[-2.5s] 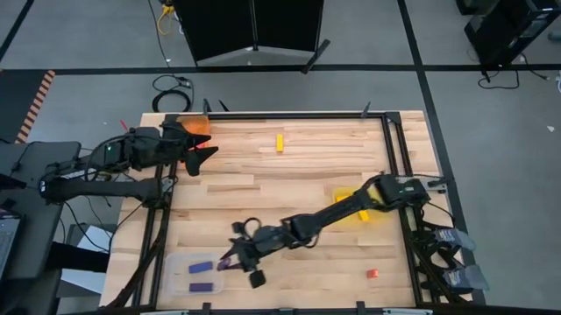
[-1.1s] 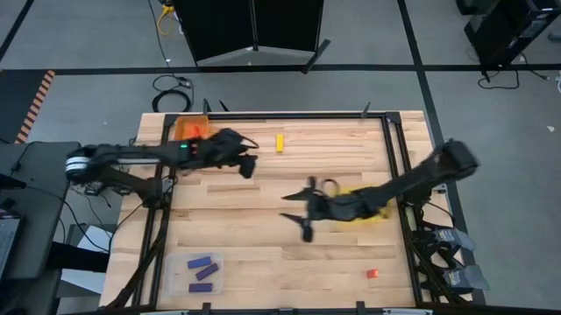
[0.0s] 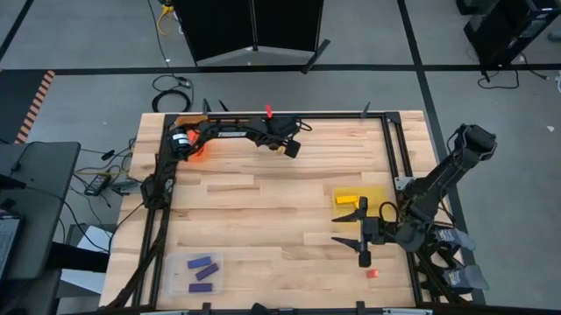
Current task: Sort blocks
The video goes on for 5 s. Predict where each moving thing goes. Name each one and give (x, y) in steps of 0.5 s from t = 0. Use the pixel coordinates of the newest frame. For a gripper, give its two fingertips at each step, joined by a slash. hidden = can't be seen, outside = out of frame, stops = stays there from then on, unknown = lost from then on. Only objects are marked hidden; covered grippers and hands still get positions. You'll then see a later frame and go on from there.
yellow block: (280, 143) (280, 143) hidden (322, 162) (343, 189) (346, 201) (349, 215) stops
robot's left gripper: (272, 140)/(289, 148) (273, 141)/(284, 146) (278, 144)/(282, 147) (323, 169)/(326, 172) (341, 188)/(343, 192) (345, 192)/(350, 204) (317, 163)/(321, 175) (276, 152)/(279, 162) stops
robot's right gripper: (332, 237)/(332, 220) (334, 239)/(335, 222) (337, 241)/(337, 224) (357, 241)/(355, 222) (359, 241)/(357, 222) (360, 243)/(358, 223) (347, 259)/(345, 240) (352, 277)/(351, 259) (375, 286)/(377, 266) stops

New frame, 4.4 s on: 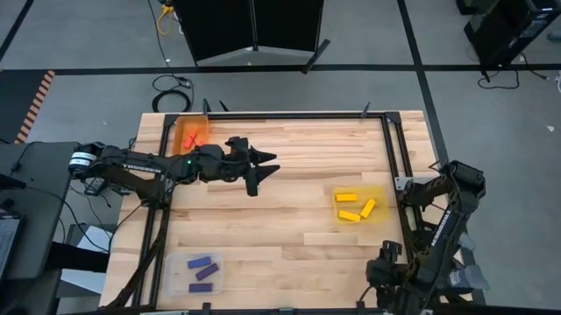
red block: hidden hidden hidden hidden hidden hidden hidden hidden (314, 252) (261, 212) (216, 172)
robot's left gripper: (276, 155)/(279, 165) (276, 156)/(279, 165) (276, 155)/(279, 165) (276, 156)/(279, 166) (276, 156)/(279, 166) (276, 156)/(279, 166) (276, 156)/(279, 166) (276, 156)/(279, 166) (259, 149)/(261, 160) (217, 142)/(216, 152) (206, 145)/(202, 155)
robot's right gripper: (374, 286)/(377, 262) (374, 284)/(377, 261) (372, 285)/(375, 263) (372, 283)/(375, 263) (372, 282)/(375, 264) (372, 280)/(374, 266) (373, 279)/(374, 269) (369, 280)/(370, 272) (332, 264)/(333, 256) (258, 199)/(260, 191) (219, 171)/(221, 164)

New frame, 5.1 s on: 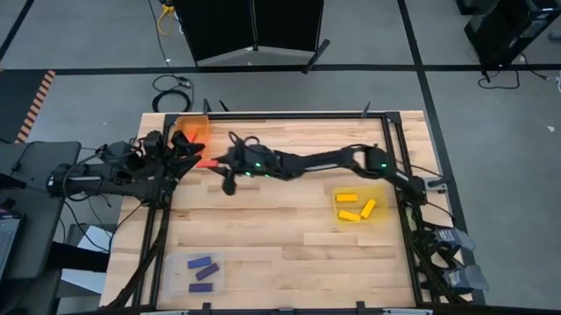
red block: (207, 164) (201, 138) (202, 129) (202, 129) (202, 132) (202, 143) (202, 141) (203, 148) (228, 165) (230, 166) (225, 163)
robot's right gripper: (210, 166)/(213, 160) (201, 140)/(204, 135) (205, 131)/(209, 128) (198, 130)/(201, 128) (201, 136)/(205, 133) (201, 145)/(205, 140) (203, 144)/(207, 139) (201, 146)/(207, 138) (207, 160)/(212, 150) (221, 174)/(228, 161) (229, 178)/(236, 167)

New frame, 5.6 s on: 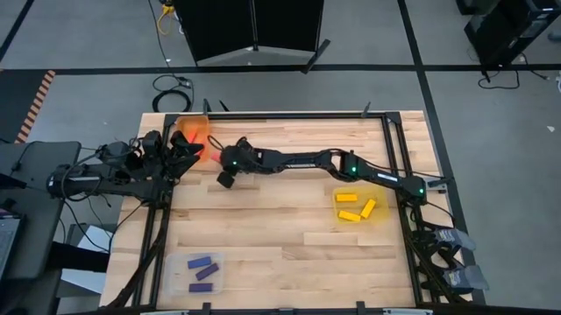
red block: (218, 158) (203, 146) (201, 148) (197, 153) (191, 195) (191, 206) (191, 207) hidden (191, 207) hidden hidden
robot's left gripper: (204, 146)/(200, 156) (203, 145)/(200, 155) (203, 143)/(200, 153) (203, 142)/(200, 152) (202, 142)/(200, 152) (209, 158)/(215, 165) (196, 183)/(204, 191) (191, 197)/(199, 206) (189, 202)/(197, 211) (194, 206)/(197, 210) (212, 171)/(216, 174)
robot's right gripper: (222, 164)/(225, 160) (206, 141)/(209, 137) (203, 150)/(206, 146) (201, 152)/(204, 146) (201, 153)/(205, 146) (203, 169)/(204, 160) (222, 149)/(225, 140) (268, 151)/(272, 143) (280, 165)/(285, 156) stops

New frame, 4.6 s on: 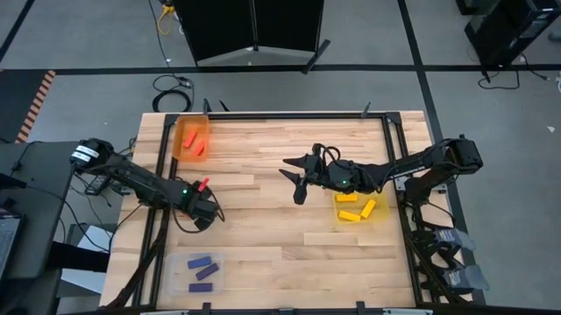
robot's left gripper: (195, 204)/(198, 208) (210, 159)/(215, 162) (198, 133)/(203, 134) (192, 129)/(208, 133) (210, 148)/(213, 154) (221, 169)/(221, 170) (222, 190)/(222, 190) (220, 202)/(220, 202) (220, 203)/(220, 203) (221, 200)/(221, 200) (222, 177)/(223, 179)
robot's right gripper: (279, 170)/(283, 161) (279, 169)/(283, 160) (279, 179)/(283, 169) (303, 180)/(307, 170) (335, 188)/(335, 185) (343, 196)/(343, 196) (349, 199)/(349, 199) (352, 201)/(352, 201) stops

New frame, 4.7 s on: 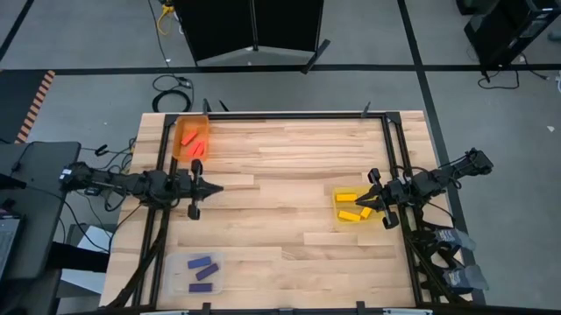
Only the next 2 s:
robot's left gripper: (223, 190)/(223, 190) (222, 177)/(223, 179) stops

